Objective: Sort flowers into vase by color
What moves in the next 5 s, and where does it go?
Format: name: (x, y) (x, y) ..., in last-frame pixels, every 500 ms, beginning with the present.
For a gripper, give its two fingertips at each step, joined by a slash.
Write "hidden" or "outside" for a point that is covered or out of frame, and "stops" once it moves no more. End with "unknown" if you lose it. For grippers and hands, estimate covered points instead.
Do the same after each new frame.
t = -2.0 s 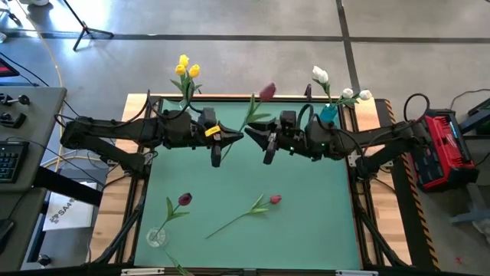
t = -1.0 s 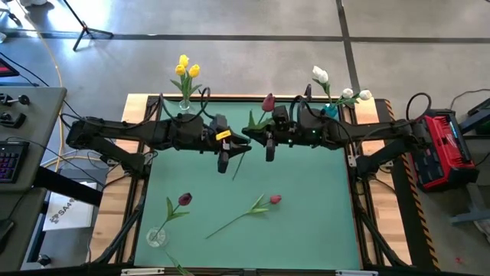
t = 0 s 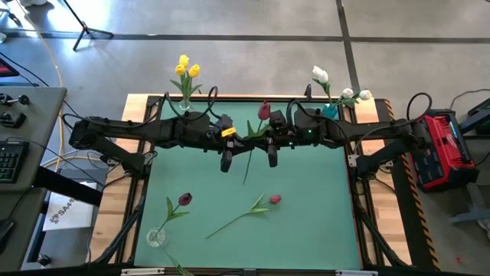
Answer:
red tulip: (256, 133) (252, 127) (230, 114) (196, 115) (185, 122) (185, 138) (172, 149) (167, 181) (152, 202) (136, 223) (138, 227)
robot's left gripper: (253, 145)/(254, 146) (252, 140)/(252, 140) (233, 126)/(233, 126) (191, 121)/(191, 121) (191, 133)/(191, 133) (192, 151)/(192, 151) (177, 156)/(177, 156) (170, 184)/(170, 184) (145, 209)/(145, 209) (137, 227)/(137, 227) (141, 228)/(141, 228)
robot's right gripper: (243, 140)/(243, 140) (243, 139)/(244, 134) (255, 144)/(257, 138) (254, 142)/(258, 136) (244, 157)/(248, 152) (241, 160)/(245, 152) (258, 159)/(265, 154) (262, 163)/(269, 159) stops

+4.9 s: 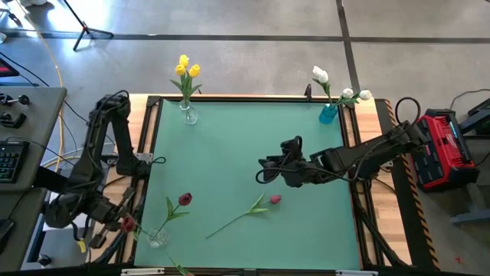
red tulip: (137, 228) (144, 223) (161, 217) stops
robot's left gripper: (139, 231)/(139, 231) (144, 226)/(144, 226) (149, 223)/(146, 228) (147, 215)/(143, 220) (147, 196)/(143, 201) (150, 192)/(146, 197) (160, 183)/(157, 188) (182, 163)/(182, 168) (210, 165)/(211, 169) (222, 183)/(223, 187) (222, 189)/(223, 193)
robot's right gripper: (260, 160)/(266, 158) (259, 164)/(265, 162) (259, 165)/(265, 162) (259, 166)/(265, 165) (244, 184)/(251, 182) (242, 190)/(248, 186) (241, 199)/(246, 193) (250, 204)/(252, 196) (262, 208)/(261, 200) (269, 202)/(269, 202) (267, 203)/(267, 202)

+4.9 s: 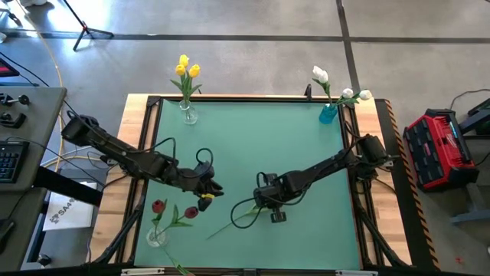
red tulip: (251, 212) (244, 204) (237, 195) (230, 187) (228, 184) (229, 179) (211, 165) (185, 157) (166, 167) (156, 177) (151, 183)
robot's left gripper: (222, 189)/(223, 193) (220, 188)/(221, 193) (221, 189)/(222, 193) (225, 188)/(225, 192) (227, 186)/(227, 187) (226, 186)/(226, 186) (218, 164)/(218, 164) (180, 159)/(180, 159) (173, 173)/(173, 173) (157, 181)/(157, 181) (158, 189)/(158, 189)
robot's right gripper: (267, 203)/(267, 202) (268, 207)/(267, 202) (265, 191)/(265, 190) (251, 179)/(251, 179) (250, 174)/(250, 174) (248, 172)/(248, 169) (240, 147)/(246, 136) (249, 136)/(257, 127) (238, 159)/(246, 152) (234, 163)/(243, 157) (230, 168)/(239, 162)

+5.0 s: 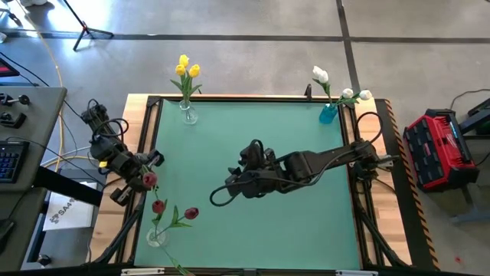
red tulip: (151, 183) (149, 185) (139, 190) (144, 195) (133, 204) (115, 227) (117, 242) (124, 253) (134, 251) (145, 247) (154, 245)
robot's left gripper: (158, 189)/(158, 189) (155, 192)/(155, 192) (146, 197)/(146, 197) (150, 204)/(150, 204) (144, 209)/(144, 209) (128, 230)/(128, 230) (128, 238)/(128, 238) (136, 253)/(136, 253) (144, 245)/(144, 245) (150, 246)/(150, 246) (155, 243)/(154, 243)
robot's right gripper: (230, 168)/(239, 162) (227, 168)/(236, 162) (228, 167)/(237, 161) (230, 167)/(239, 161) (236, 176)/(244, 169) (234, 175)/(243, 170) (233, 170)/(242, 166) (233, 176)/(242, 171) (233, 180)/(242, 174) (232, 216)/(238, 208) (226, 228)/(230, 218)

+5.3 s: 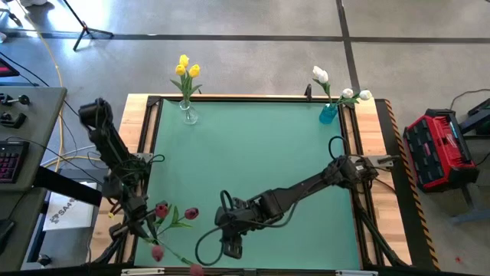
red tulip: (183, 260) (183, 260) (182, 261) (181, 263) (179, 264) (179, 265) (175, 268) (174, 268) (174, 268) (169, 269) (165, 270)
robot's left gripper: (155, 241)/(151, 243) (150, 226)/(145, 229) (147, 193)/(143, 195) (154, 187)/(150, 189) (156, 187)/(153, 189) (155, 182)/(152, 185) (156, 169)/(154, 172) (158, 167)/(156, 170) (157, 169)/(155, 171) (161, 175)/(161, 175) (161, 163)/(161, 164)
robot's right gripper: (221, 239)/(223, 229) (205, 252)/(204, 241) (200, 260)/(198, 250) (204, 271)/(202, 265) (186, 272)/(183, 266) (201, 251)/(201, 244) outside/(189, 272) (182, 269)/(182, 264) (190, 264)/(191, 260) (179, 272)/(179, 271) (172, 255)/(172, 253)

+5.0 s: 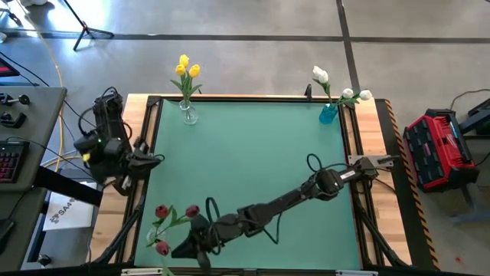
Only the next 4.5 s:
robot's left gripper: (161, 163)/(161, 164) (157, 164)/(157, 164) (171, 177)/(171, 177) (186, 166)/(186, 166) (194, 164)/(194, 164) (196, 168)/(196, 168) (205, 149)/(205, 149) (216, 123)/(216, 123) (219, 124)/(219, 124) (206, 121)/(206, 121)
robot's right gripper: (172, 255)/(172, 253) (190, 221)/(190, 221) (224, 181)/(224, 181) (244, 165)/(244, 165) (226, 162)/(226, 162) (236, 147)/(236, 147) (256, 142)/(256, 142) (275, 124)/(275, 124) (284, 120)/(284, 120) (307, 118)/(307, 118)

